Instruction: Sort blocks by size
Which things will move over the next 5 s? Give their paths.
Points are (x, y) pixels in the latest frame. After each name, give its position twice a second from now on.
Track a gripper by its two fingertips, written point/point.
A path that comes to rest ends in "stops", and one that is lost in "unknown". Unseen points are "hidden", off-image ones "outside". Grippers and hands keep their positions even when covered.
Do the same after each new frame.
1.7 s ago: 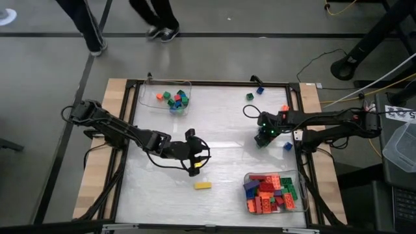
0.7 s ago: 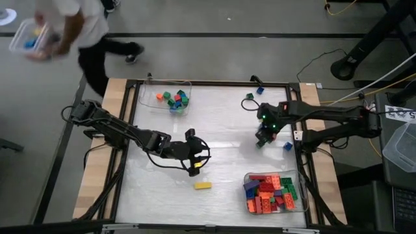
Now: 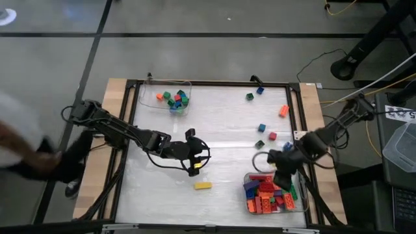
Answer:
robot's left gripper: (210, 149)/(211, 156) (210, 149)/(211, 156) (208, 152)/(209, 159) (220, 157)/(221, 164) (236, 165)/(237, 172) (253, 166)/(254, 173) (252, 171)/(252, 178) (220, 175)/(220, 182) (201, 180)/(202, 187) stops
robot's right gripper: (274, 180)/(275, 176) (273, 187)/(275, 181) (272, 190)/(274, 180) (270, 191)/(272, 181) (258, 182)/(261, 172) (253, 186)/(256, 177) (254, 188)/(257, 178) (259, 189)/(260, 179) stops

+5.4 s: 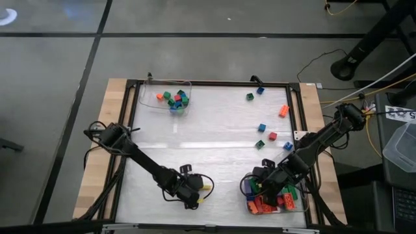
long yellow block: (202, 187) (217, 185) (230, 184) (235, 184) hidden hidden hidden hidden (288, 185) stops
robot's left gripper: (198, 182)/(199, 189) (208, 184)/(208, 186) (228, 183)/(228, 185) (235, 182)/(235, 185) (236, 181)/(236, 186) (235, 179)/(235, 186) (233, 178)/(232, 186) (230, 173)/(229, 181) (211, 151)/(212, 158) (207, 151)/(207, 158) (207, 151)/(208, 158)
robot's right gripper: (258, 193)/(258, 183) (246, 196)/(245, 185) (241, 190)/(239, 178) (240, 188)/(239, 177) (241, 186)/(240, 184) (267, 193)/(267, 190) (282, 189)/(283, 184) (277, 173)/(279, 167) (276, 143)/(278, 136) (272, 136)/(275, 131) (274, 139)/(277, 129)

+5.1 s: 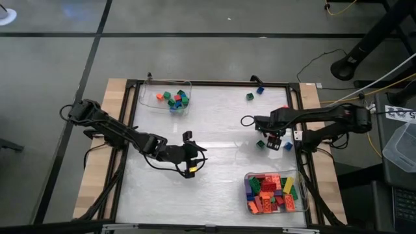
small red cube: (272, 136) (272, 136) hidden (244, 138) (229, 134) (217, 130) (216, 128) stops
robot's left gripper: (207, 151)/(208, 158) (207, 151)/(207, 158) (206, 154)/(206, 162) (204, 148)/(204, 156) (205, 144)/(206, 152) (207, 133)/(208, 141) (209, 126)/(210, 133) (210, 122)/(211, 130) (209, 125)/(211, 133) (206, 123)/(207, 130) (205, 120)/(208, 129)
robot's right gripper: (274, 139)/(278, 130) (274, 141)/(277, 132) (271, 143)/(273, 138) (258, 145)/(260, 141) (226, 140)/(226, 135) (218, 136)/(216, 131) (214, 133)/(213, 128) stops

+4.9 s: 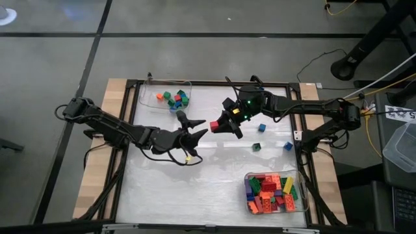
small red cube: (214, 126) (214, 126) (214, 126) (214, 126) (209, 118) hidden hidden hidden hidden hidden hidden
robot's left gripper: (206, 122)/(207, 129) (210, 124)/(212, 136) (214, 119)/(216, 131) (215, 122)/(216, 128) (211, 117)/(213, 123) (185, 94)/(188, 99) (174, 87)/(182, 92) (179, 93)/(186, 98) (179, 93)/(186, 98) (180, 93)/(187, 98) (198, 104)/(203, 111)
robot's right gripper: (213, 131)/(212, 127) (213, 131)/(212, 127) (213, 131)/(212, 127) (213, 132)/(212, 127) (212, 128)/(211, 121) (231, 119)/(235, 114) (254, 122)/(259, 115) (262, 130)/(266, 122) (261, 131)/(265, 123) (257, 131)/(258, 127) (233, 130)/(234, 127)

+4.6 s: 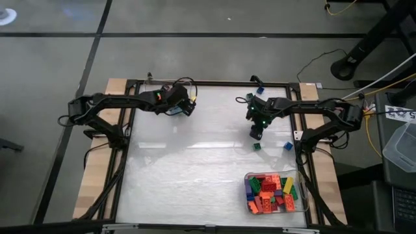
robot's left gripper: (181, 94)/(188, 99) (202, 108)/(205, 117) (210, 116)/(212, 126) (213, 119)/(214, 130) (215, 119)/(217, 129) (215, 118)/(216, 125) (215, 118)/(216, 124) (204, 103)/(206, 108) (176, 90)/(180, 94) stops
robot's right gripper: (253, 132)/(255, 129) (228, 126)/(229, 124) (220, 121)/(220, 119) (216, 123)/(215, 120) (214, 122)/(214, 119) (214, 120)/(214, 117) (214, 119)/(214, 116) (222, 118)/(220, 113) (234, 123)/(235, 120) (262, 127)/(268, 122) (277, 136)/(284, 131)

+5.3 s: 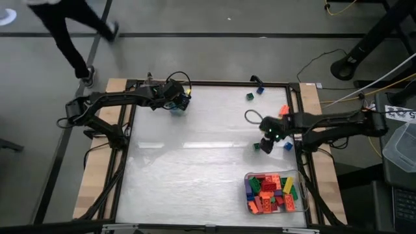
small green cube: (257, 147) hidden hidden hidden (226, 133) (225, 133) (224, 133) (224, 133) (221, 131) hidden hidden
robot's left gripper: (174, 91)/(181, 96) (176, 93)/(183, 98) (176, 93)/(183, 98) (187, 98)/(194, 103) (208, 117)/(212, 121) (214, 128)/(218, 131) (220, 130)/(224, 132) (221, 131)/(224, 132) (222, 129)/(223, 130) (212, 104)/(214, 105) (189, 92)/(192, 94)
robot's right gripper: (262, 144)/(267, 137) (254, 149)/(258, 140) (256, 150)/(259, 142) (243, 145)/(245, 140) (225, 137)/(227, 131) (221, 135)/(223, 129) (220, 136)/(221, 129) (219, 136)/(221, 129) (219, 136)/(221, 127) (229, 124)/(233, 113) (258, 129)/(262, 120)

